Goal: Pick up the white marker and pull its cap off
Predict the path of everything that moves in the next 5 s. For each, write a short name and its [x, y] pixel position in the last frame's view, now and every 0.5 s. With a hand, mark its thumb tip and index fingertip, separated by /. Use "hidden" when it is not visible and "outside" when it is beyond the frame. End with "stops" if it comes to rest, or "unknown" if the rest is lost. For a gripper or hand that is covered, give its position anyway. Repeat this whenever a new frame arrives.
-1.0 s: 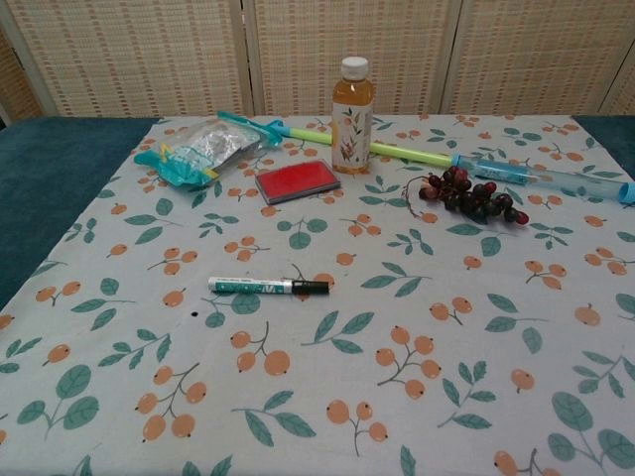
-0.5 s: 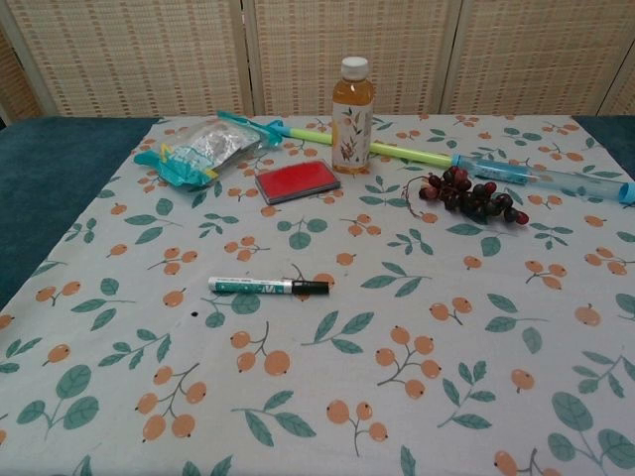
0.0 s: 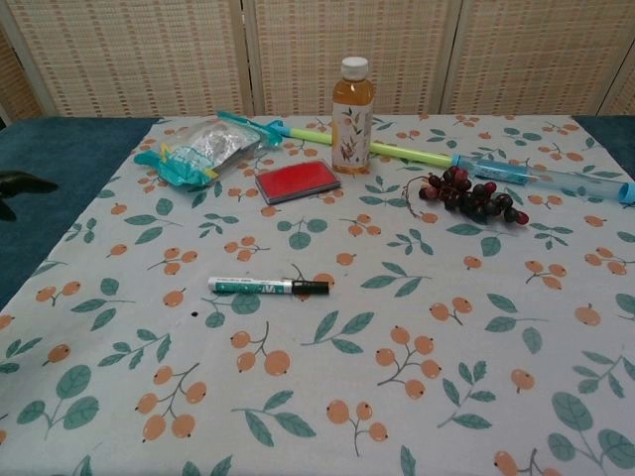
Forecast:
white and green marker: [258, 286] [258, 286] [258, 286] [259, 288] [276, 282] [292, 289] [300, 288] [307, 293] [310, 292] [314, 290] [318, 286]
black marker cap: [311, 288] [311, 288] [310, 289] [312, 293] [335, 283] [356, 294] [366, 296] [373, 301] [377, 298] [381, 292] [390, 279]
left robot hand: [14, 218]/[57, 186] [224, 295]/[254, 245] [248, 302]/[262, 270] [237, 297]/[238, 274] [254, 292]/[249, 270] [266, 298]/[260, 276] [274, 296]/[267, 275] [281, 302]/[275, 279] [282, 302]/[278, 279] [287, 302]/[281, 279] [295, 302]/[282, 279]
right robot hand: outside outside outside outside [625, 206]/[614, 174] [466, 283]/[453, 243] [389, 320]/[381, 280] [371, 316]/[367, 289] [370, 310]/[366, 286] [375, 304]/[371, 281] [385, 291]/[385, 268]

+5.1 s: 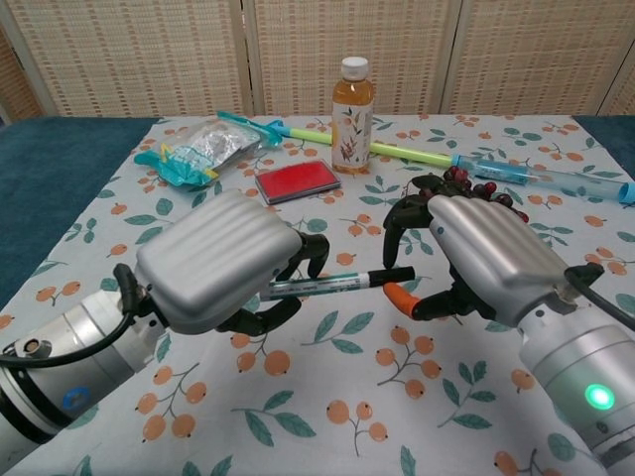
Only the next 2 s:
white and green marker: [319, 286] [310, 279] [277, 272] [260, 289] [263, 301]
black marker cap: [392, 276] [414, 262] [429, 271] [395, 294] [370, 284]
left robot hand: [297, 302]/[282, 279] [284, 295]/[269, 272] [251, 285]/[240, 264] [231, 290]/[234, 266] [198, 279]/[230, 221]
right robot hand: [387, 288]/[388, 265] [413, 274]/[412, 252] [427, 281]/[427, 261] [417, 304]/[409, 267] [467, 295]/[440, 222]

